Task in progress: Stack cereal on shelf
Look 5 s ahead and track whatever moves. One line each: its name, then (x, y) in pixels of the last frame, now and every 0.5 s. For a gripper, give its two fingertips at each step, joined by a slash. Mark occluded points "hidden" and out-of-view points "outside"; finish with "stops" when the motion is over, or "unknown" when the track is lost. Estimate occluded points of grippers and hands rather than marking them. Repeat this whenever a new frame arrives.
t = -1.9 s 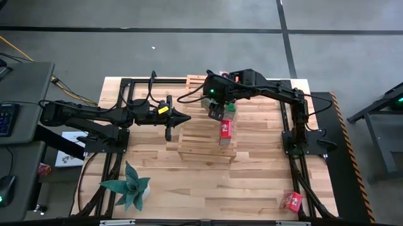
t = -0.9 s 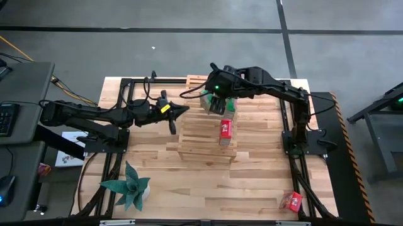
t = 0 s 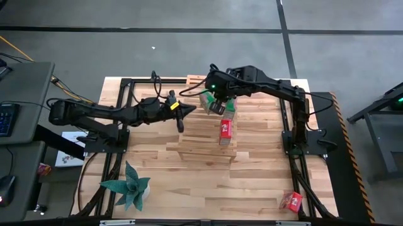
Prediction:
green cereal box: (207, 102) (207, 102) (210, 104) (209, 105) (211, 103) (211, 103) (211, 102) (213, 103) stops
robot's left gripper: (196, 107)/(196, 107) (199, 107)/(199, 107) (199, 103)/(199, 103) (200, 103)/(200, 103) (200, 100)/(200, 100) (201, 104)/(201, 104) (203, 106)/(203, 106) (208, 109)/(208, 109) stops
robot's right gripper: (217, 94)/(217, 94) (215, 98)/(215, 98) (215, 103)/(215, 103) (214, 108)/(214, 108) (220, 101)/(220, 101) (243, 104)/(243, 104) (235, 114)/(235, 114) (234, 113)/(234, 113) (235, 112)/(235, 112) (233, 109)/(233, 109) (233, 109)/(233, 109)

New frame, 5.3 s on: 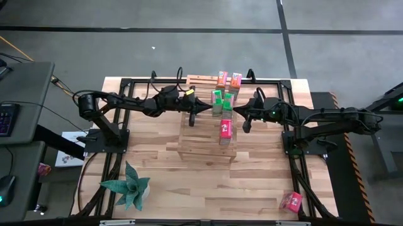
robot's left gripper: (211, 107)/(211, 107) (210, 104)/(210, 104) (213, 107)/(213, 107) (213, 106)/(213, 106) (212, 105)/(212, 105) (199, 101)/(199, 101) (193, 110)/(193, 110) (193, 110)/(193, 110) stops
robot's right gripper: (233, 109)/(233, 109) (233, 107)/(233, 107) (231, 106)/(231, 106) (232, 108)/(232, 108) (231, 108)/(231, 108) (246, 102)/(246, 102) (250, 102)/(250, 102) (252, 110)/(256, 104) (274, 160)/(285, 156) (283, 197)/(297, 195) (287, 209)/(301, 207)

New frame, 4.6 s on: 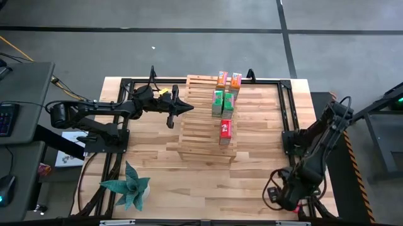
red cereal box: (291, 202) (291, 202) hidden hidden hidden hidden hidden hidden (270, 175) stops
robot's right gripper: (284, 201)/(297, 199) (288, 210)/(301, 208) (288, 210)/(301, 208) (285, 206)/(298, 203) (286, 198)/(298, 193) (278, 189)/(289, 183) (270, 182)/(280, 176) (264, 174)/(275, 169) (266, 172)/(277, 169) (264, 171)/(275, 169) (263, 175)/(274, 173)

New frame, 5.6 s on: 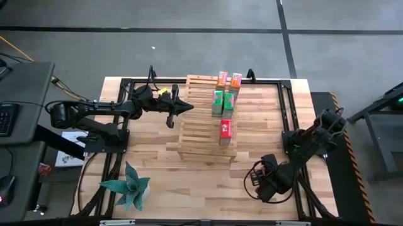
red cereal box: (268, 175) (243, 173) (218, 172) (206, 148) (204, 136) (209, 138) hidden hidden hidden hidden hidden
robot's right gripper: (263, 175)/(274, 173) (265, 175)/(271, 173) (225, 184)/(226, 178) (206, 144)/(209, 138) (206, 141)/(209, 135) (211, 143)/(214, 137) (210, 141)/(213, 136) (210, 142)/(213, 135) (207, 140)/(212, 130) (203, 134)/(207, 123) (229, 127)/(231, 121)

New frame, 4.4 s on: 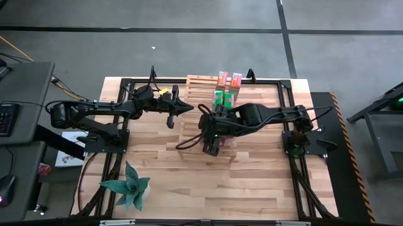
robot's left gripper: (194, 108)/(194, 108) (192, 105)/(192, 105) (189, 108)/(189, 108) (189, 136)/(189, 136) (190, 151)/(190, 151) (204, 146)/(204, 146) (204, 146)/(204, 146) (205, 140)/(205, 140) (206, 133)/(206, 133) stops
robot's right gripper: (203, 136)/(206, 126) (224, 124)/(228, 116) (253, 131)/(253, 130) (243, 128)/(243, 128) (236, 125)/(236, 125) (234, 127)/(234, 127) (231, 133)/(231, 133) (230, 137)/(230, 137) (228, 139)/(228, 139) (229, 139)/(229, 139) (231, 137)/(231, 137)

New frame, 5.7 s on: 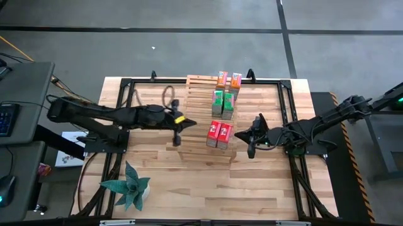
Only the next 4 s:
robot's left gripper: (197, 123)/(197, 123) (176, 121)/(176, 121) (167, 126)/(167, 126) (164, 127)/(164, 127) (163, 130)/(163, 130) (164, 131)/(164, 131) (164, 132)/(164, 132) (160, 136)/(160, 136) (158, 133)/(158, 133)
robot's right gripper: (234, 135)/(234, 135) (240, 132)/(240, 132) (241, 133)/(241, 133) (252, 132)/(252, 132) (250, 129)/(250, 129) (249, 128)/(249, 128) (248, 129)/(248, 129) (248, 130)/(248, 130) (254, 125)/(254, 125)

